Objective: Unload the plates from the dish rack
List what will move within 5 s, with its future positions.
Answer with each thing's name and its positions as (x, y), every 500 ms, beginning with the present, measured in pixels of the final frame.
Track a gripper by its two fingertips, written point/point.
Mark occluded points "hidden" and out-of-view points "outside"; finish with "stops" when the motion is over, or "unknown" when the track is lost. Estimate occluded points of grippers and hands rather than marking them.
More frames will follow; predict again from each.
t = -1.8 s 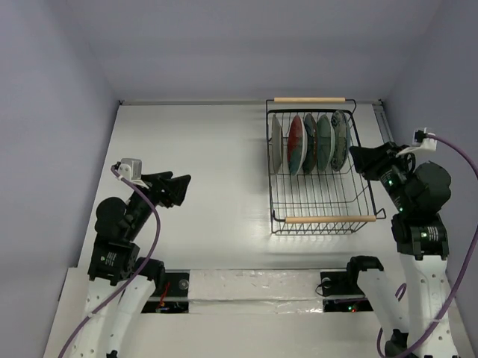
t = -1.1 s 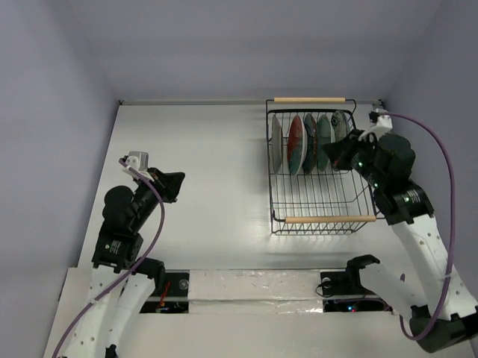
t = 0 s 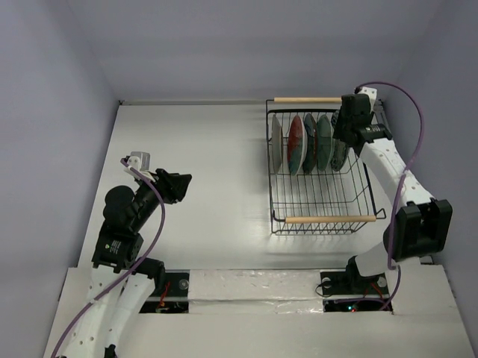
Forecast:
blue and white floral plate: (341, 140) (341, 140) (341, 140) (341, 138) (361, 114) (276, 137) (200, 160) (193, 177) (195, 178) (200, 181) (203, 182)
left gripper: (192, 175)/(178, 174) (191, 175)/(178, 174) (190, 175)/(178, 174) (190, 175)/(178, 174) (192, 176)/(179, 175) (176, 174)/(162, 174) (162, 172)/(148, 173) stops
right gripper: (334, 134)/(348, 136) (335, 133)/(346, 134) (338, 131)/(342, 131) (338, 128)/(342, 128) (360, 106)/(364, 107) (284, 130)/(288, 132) (216, 154)/(220, 157) (206, 168)/(210, 171) (211, 174)/(214, 178) (216, 179)/(219, 183) (218, 183)/(222, 188)

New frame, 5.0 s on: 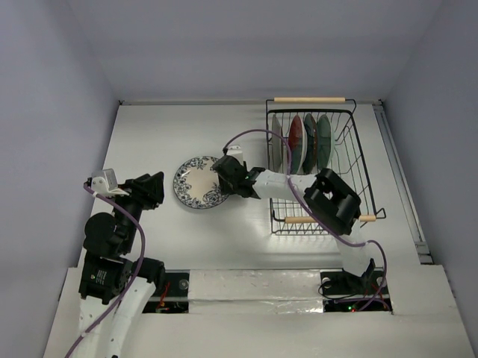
grey reindeer plate: (277, 143) hidden (277, 143) (282, 130) (288, 117) (287, 103) (211, 149) (194, 167) (196, 173) (197, 179) (203, 181)
right gripper: (218, 183)/(222, 188) (249, 148)/(262, 148) (264, 140)/(285, 139) (275, 127)/(290, 127) (287, 115)/(296, 115) (296, 100)/(300, 101) (225, 137)/(229, 140) (207, 154)/(211, 157) (208, 161)/(212, 164) (210, 169)/(214, 172) (211, 175)/(225, 177)

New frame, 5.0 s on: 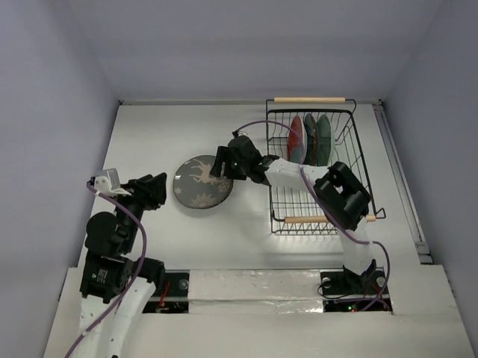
light green flower plate: (325, 142) (325, 142) (325, 142) (325, 142) (325, 142) (327, 142) (343, 126) (333, 102) (244, 146) (201, 168) (200, 171)
right gripper: (211, 175)/(225, 177) (220, 175)/(232, 175) (284, 139)/(296, 141) (317, 130)/(329, 132) (320, 134)/(332, 135) (324, 134)/(331, 135) (342, 128)/(347, 129) (345, 114)/(348, 117) (257, 147)/(261, 150) (215, 165)/(218, 168) (213, 169)/(217, 172)

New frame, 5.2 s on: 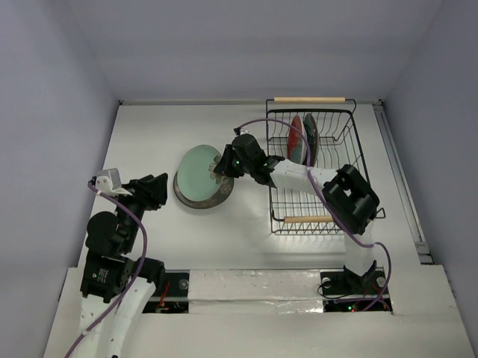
dark teal plate: (311, 143) (311, 143) (311, 143) (311, 143) (311, 143) (311, 143) (311, 143) (322, 132) (320, 113) (251, 124) (198, 171)
right gripper: (214, 171)/(217, 174) (215, 178)/(222, 180) (215, 184)/(227, 186) (253, 165)/(266, 166) (294, 142)/(306, 143) (307, 135)/(319, 136) (308, 135)/(316, 135) (322, 127)/(326, 128) (325, 113)/(330, 115) (266, 121)/(270, 125) (209, 164)/(213, 167)

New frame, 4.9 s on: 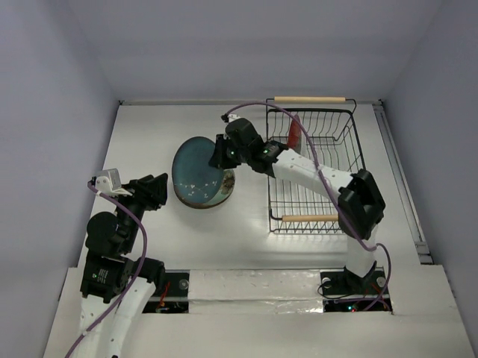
dark teal plate: (198, 171) (199, 172) (200, 173) (207, 175) (210, 177) stops
red plate with teal flower: (297, 145) (297, 145) (297, 145) (297, 145) (297, 145) (297, 145) (297, 145) (297, 145) (297, 145) (301, 140) (305, 125)
right gripper: (209, 163)/(213, 166) (210, 166)/(214, 169) (208, 168)/(217, 172) (211, 172)/(225, 175) (215, 175)/(229, 175) (214, 174)/(228, 174) (229, 167)/(241, 166) (265, 150)/(279, 149) (291, 138)/(302, 138) (299, 132)/(304, 132) (308, 122)/(313, 123)

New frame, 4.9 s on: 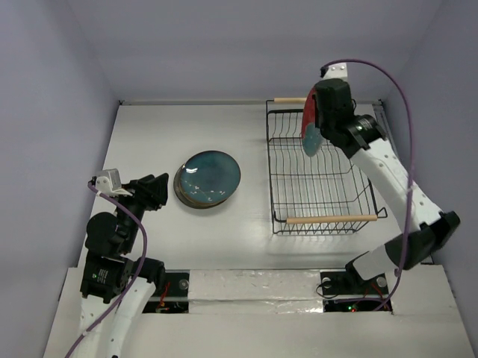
red plate with teal flower: (314, 121) (273, 140) (232, 158) (205, 171) (208, 173) (211, 174) (210, 176) stops
left gripper: (168, 174)/(153, 175) (168, 174)/(153, 175) (168, 174)/(153, 175) (168, 174)/(153, 175) (168, 174)/(153, 175) (169, 174)/(154, 175) (170, 174)/(153, 175) (171, 173)/(152, 175) (175, 173)/(151, 174) (175, 169)/(147, 169) (166, 160)/(137, 161)
right gripper: (316, 119)/(320, 119) (279, 135)/(284, 137) (243, 152)/(247, 155) (218, 164)/(224, 167) (220, 169)/(229, 170) (222, 174)/(234, 173) (221, 175)/(234, 172) (220, 171)/(234, 169) (249, 154)/(260, 162) (327, 131)/(339, 152) (379, 145)/(403, 154)

